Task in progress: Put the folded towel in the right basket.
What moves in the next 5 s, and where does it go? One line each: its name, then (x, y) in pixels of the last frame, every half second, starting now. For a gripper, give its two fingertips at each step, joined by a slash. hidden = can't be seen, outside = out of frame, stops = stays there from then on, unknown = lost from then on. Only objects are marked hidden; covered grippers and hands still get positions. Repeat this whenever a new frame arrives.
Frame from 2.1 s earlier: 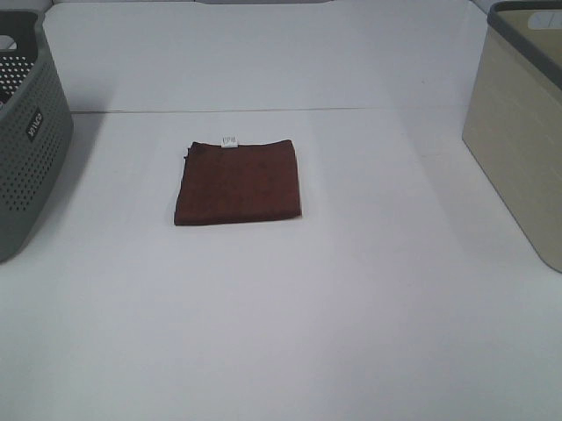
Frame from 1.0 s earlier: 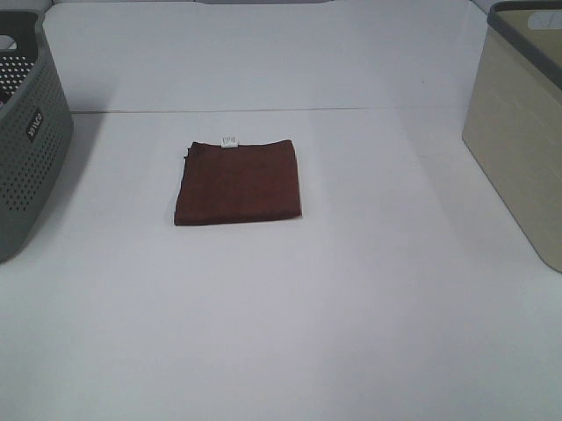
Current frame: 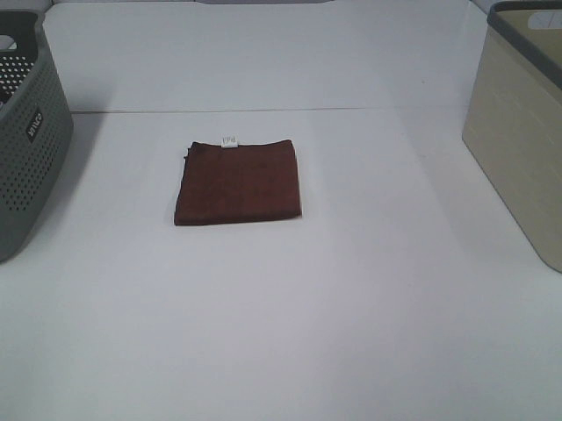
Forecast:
black robot gripper: outside outside outside outside outside outside (528, 98)/(556, 100) (407, 117)/(469, 119) (326, 149)/(379, 156) (293, 162)/(340, 177) (278, 169)/(320, 184)

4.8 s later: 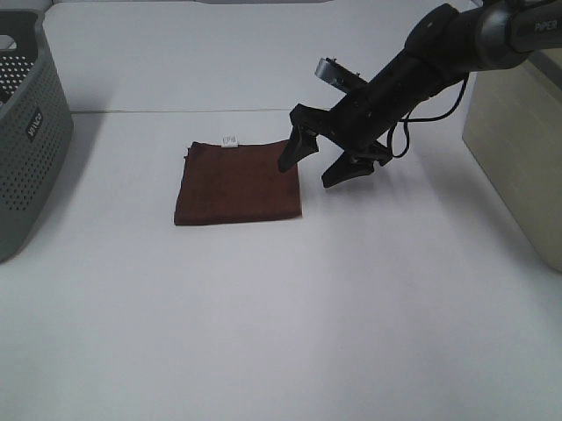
folded brown towel: (239, 182) (239, 182) (233, 184) (228, 185) (281, 134) (371, 38) (502, 39) hidden hidden hidden hidden
black robot gripper: (282, 170)/(325, 185) (273, 167)/(313, 182) (257, 179)/(289, 183) (262, 182)/(271, 183) outside outside outside outside outside outside outside

